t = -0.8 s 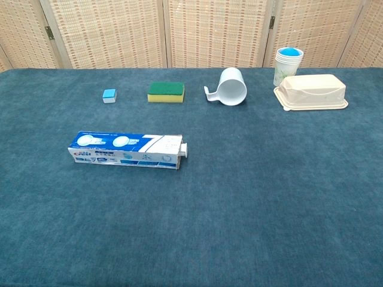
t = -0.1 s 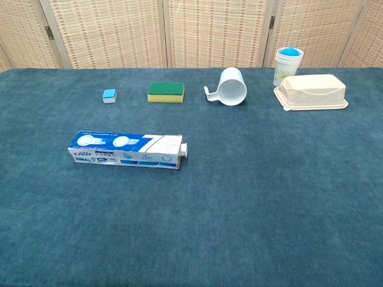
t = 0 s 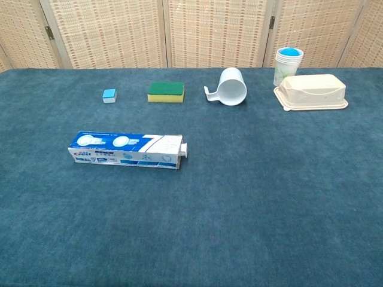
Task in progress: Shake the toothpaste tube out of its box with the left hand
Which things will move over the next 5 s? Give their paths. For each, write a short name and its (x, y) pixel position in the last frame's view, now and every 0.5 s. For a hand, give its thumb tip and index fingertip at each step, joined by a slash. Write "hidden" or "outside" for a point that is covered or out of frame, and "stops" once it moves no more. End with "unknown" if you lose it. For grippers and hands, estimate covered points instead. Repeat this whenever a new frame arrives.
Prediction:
blue and white toothpaste box: (126, 149) (126, 149) (126, 149) (127, 148) (126, 149) (126, 150) (123, 150) (116, 146) (109, 137) (107, 119) (104, 111)
toothpaste tube with white cap: (134, 149) (134, 149) (134, 149) (135, 148) (134, 149) (134, 150) (132, 149) (125, 147) (119, 141) (116, 126) (114, 121)
five-fingered robot hand: outside (0, 158)/(20, 95) (46, 165)/(70, 112) (69, 163)/(89, 116) (83, 160)/(100, 117) (86, 159)/(100, 126) (82, 159)/(93, 134) (73, 152)/(86, 126) (63, 135)/(81, 107) (60, 103)/(83, 77) (61, 86)/(92, 64)

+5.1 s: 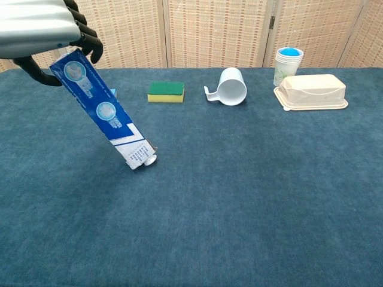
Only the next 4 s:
blue and white toothpaste box: (104, 110) (112, 76) (118, 44) (118, 16) (117, 11) (119, 26) (94, 54) (72, 114) (69, 125)
toothpaste tube with white cap: (114, 121) (132, 115) (143, 114) (149, 112) (150, 124) (169, 121) stops
five-fingered robot hand: (62, 84)/(93, 63) (70, 40)/(108, 19) outside outside outside outside (50, 33)/(60, 0) (41, 108)/(58, 53) (12, 115)/(35, 51)

